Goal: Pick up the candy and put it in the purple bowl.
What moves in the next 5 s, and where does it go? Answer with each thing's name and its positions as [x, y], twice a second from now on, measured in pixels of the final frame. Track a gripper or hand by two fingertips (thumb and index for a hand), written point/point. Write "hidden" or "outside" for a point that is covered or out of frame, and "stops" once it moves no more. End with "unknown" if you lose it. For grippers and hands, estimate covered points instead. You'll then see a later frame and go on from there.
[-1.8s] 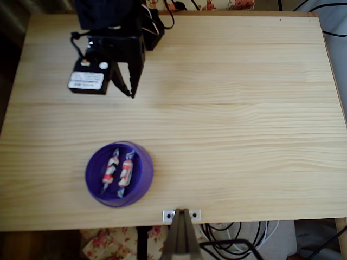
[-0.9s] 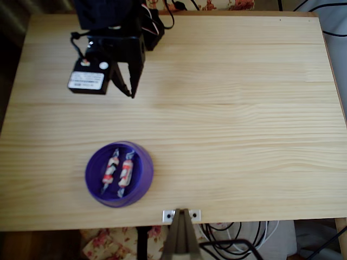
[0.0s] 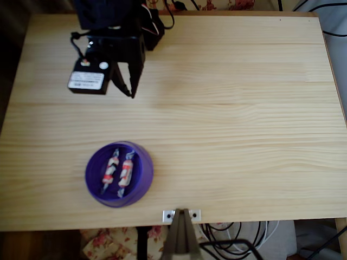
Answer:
purple bowl: [119, 174] [119, 174] [128, 174] [148, 174] [169, 174] [200, 146] [246, 75] [255, 61] stops
wrapped candy: [111, 171] [111, 171] [119, 171] [141, 170] [163, 170] [195, 142] [244, 73] [253, 59] stops
wrapped candy: [126, 174] [126, 174] [134, 174] [154, 175] [174, 175] [205, 147] [252, 76] [261, 62] stops
human hand: outside outside outside outside outside [234, 125]/[218, 125] [288, 34]/[265, 34] outside outside outside outside

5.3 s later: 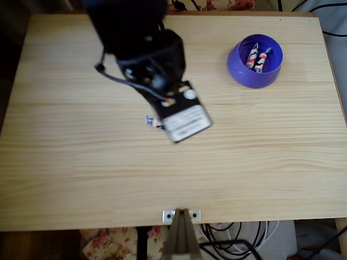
wrapped candy: [163, 126] [163, 126] [164, 125] [165, 122] [166, 105] [205, 54] [256, 2] [274, 10] [274, 29] [267, 44] [263, 51]
gripper: [170, 111]/[170, 111] [177, 116]/[168, 121] [170, 121]/[158, 127] [170, 122]/[166, 124] [169, 107]/[163, 109] [212, 52]/[205, 55] [255, 1]/[250, 7] [272, 9]/[268, 14] [272, 31]/[268, 36] [273, 31]/[266, 38] [272, 39]/[264, 47]

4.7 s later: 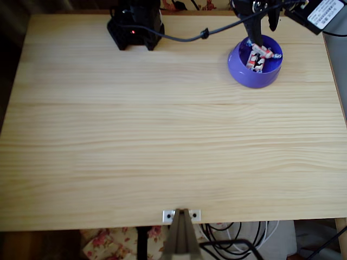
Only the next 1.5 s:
gripper: [273, 33]/[263, 44] [262, 58]/[261, 58] [147, 118]/[147, 118] [134, 102]/[134, 102]

